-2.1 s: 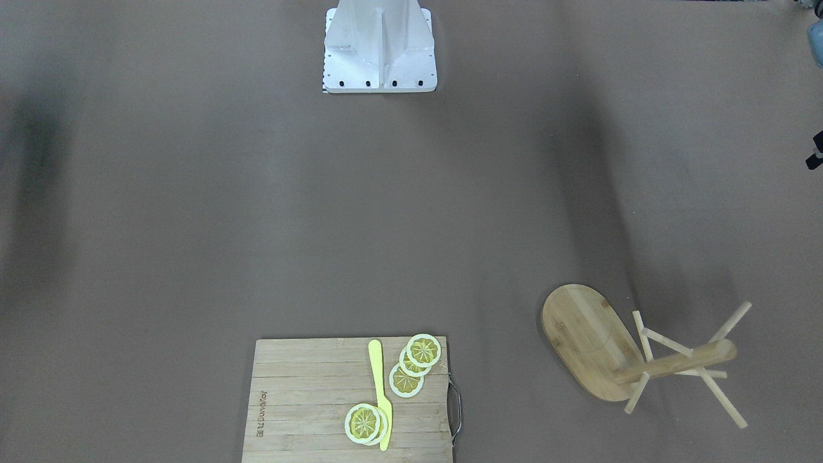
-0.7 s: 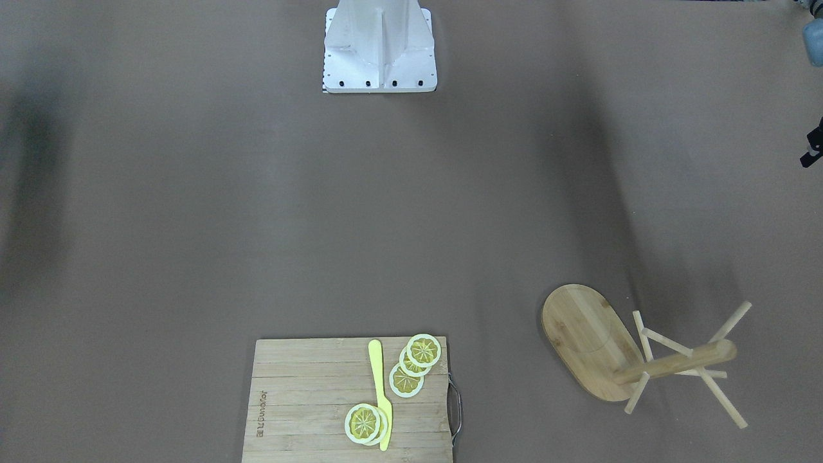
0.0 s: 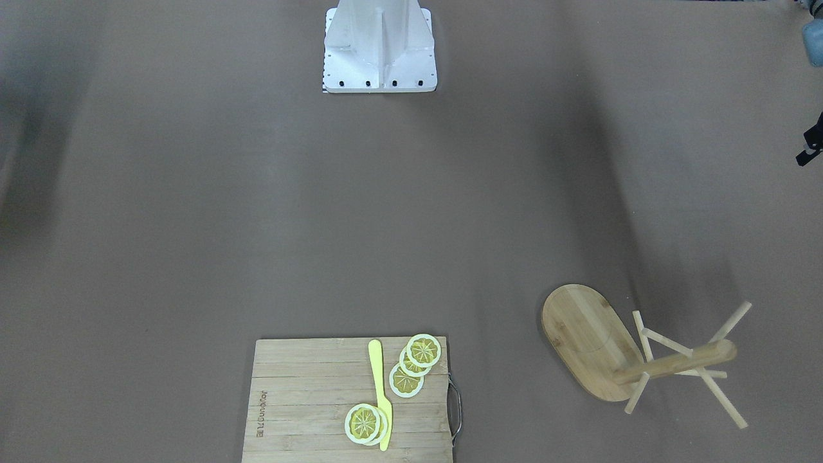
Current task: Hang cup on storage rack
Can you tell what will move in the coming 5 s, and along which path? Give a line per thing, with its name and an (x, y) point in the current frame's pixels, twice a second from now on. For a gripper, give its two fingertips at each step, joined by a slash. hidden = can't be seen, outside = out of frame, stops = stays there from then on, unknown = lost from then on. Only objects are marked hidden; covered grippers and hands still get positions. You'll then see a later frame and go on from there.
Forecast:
dark teal mug: hidden hidden hidden hidden hidden hidden hidden (35, 191) (150, 194) (265, 197) (352, 200)
robot's right gripper: outside outside outside outside outside outside outside outside (96, 205)/(94, 206) (258, 202)/(256, 202) (335, 201)/(333, 201)

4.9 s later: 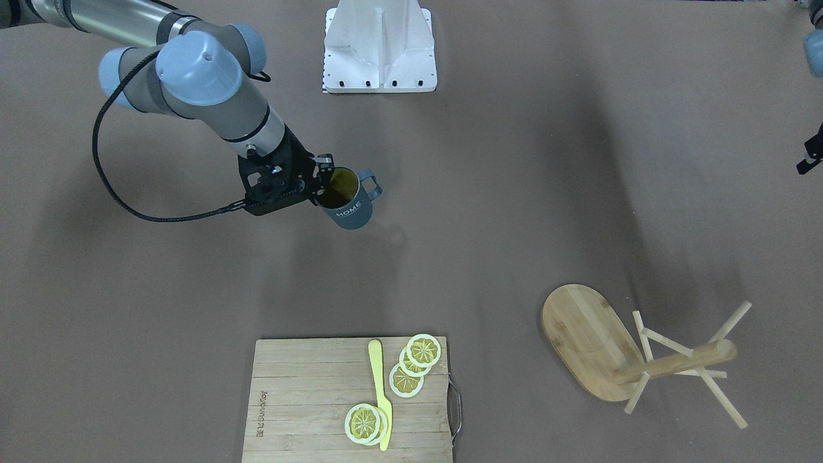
dark teal mug: (347, 199) (365, 203) (382, 207) (397, 209) stops
robot's left gripper: outside/(801, 173) outside/(801, 173) outside/(801, 173) outside/(789, 168) (767, 180)/(731, 158) (680, 190)/(644, 153) (593, 195)/(563, 154) (524, 191)/(493, 151) (460, 182)/(432, 146) (439, 188)/(412, 155) (428, 193)/(403, 163)
robot's right gripper: (318, 199)/(316, 200) (361, 202)/(359, 203) (375, 204)/(371, 205) (390, 196)/(355, 207) (296, 203)/(247, 216) (180, 217)/(130, 229) (137, 223)/(88, 231) (70, 223)/(20, 228) outside outside outside

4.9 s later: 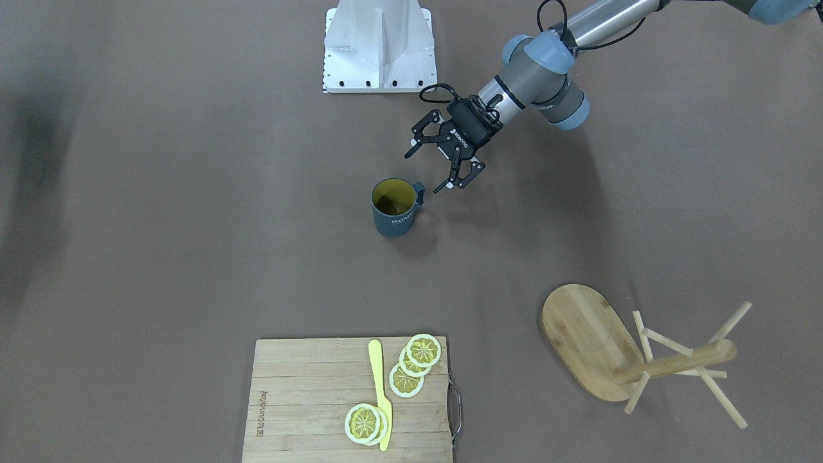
dark teal mug: (396, 207) (396, 207) (396, 207) (396, 207) (396, 207) (396, 207) (398, 204) (400, 201) (439, 212) (500, 234) (536, 250)
robot's left gripper: (430, 192)/(404, 161) (425, 193)/(404, 168) (426, 196)/(407, 173) (427, 197)/(408, 175) (425, 197)/(410, 180) (421, 195)/(411, 184) (416, 190)/(410, 182) (420, 179)/(412, 170) (455, 185)/(447, 177) (528, 207)/(521, 199) (564, 220)/(558, 214)

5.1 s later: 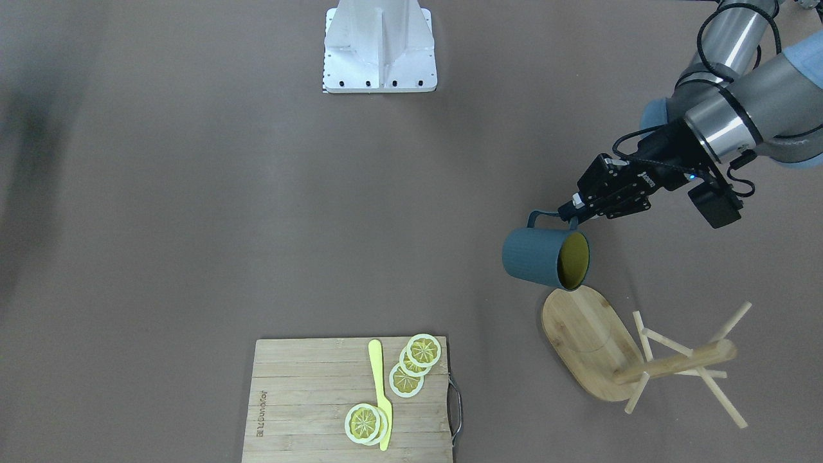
dark teal mug: (547, 255) (555, 259) (560, 260) (568, 267) (579, 282) (589, 294) (599, 300) (608, 307) (618, 313) (628, 319) (639, 325)
robot's left gripper: (569, 222)/(562, 218) (575, 223)/(570, 222) (581, 222)/(578, 221) (594, 231)/(593, 229) (606, 244)/(608, 242) (595, 252)/(598, 251) (606, 260)/(612, 259) (620, 267)/(629, 267) (623, 278)/(633, 278) (629, 282)/(639, 283) (643, 283)/(655, 285)

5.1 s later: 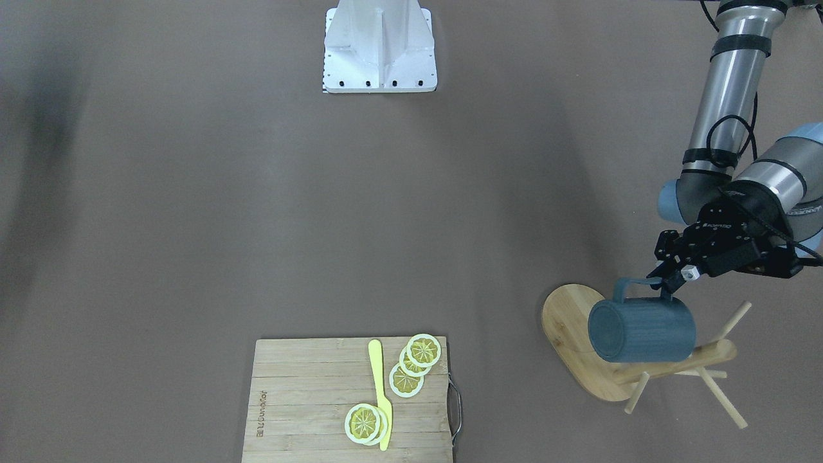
robot's left gripper: (650, 284)/(662, 286) (656, 288)/(669, 290) (653, 289)/(665, 291) (652, 289)/(664, 291) (647, 285)/(677, 292) (658, 276)/(700, 284) (707, 248)/(765, 244) (765, 248)/(814, 225) outside outside outside

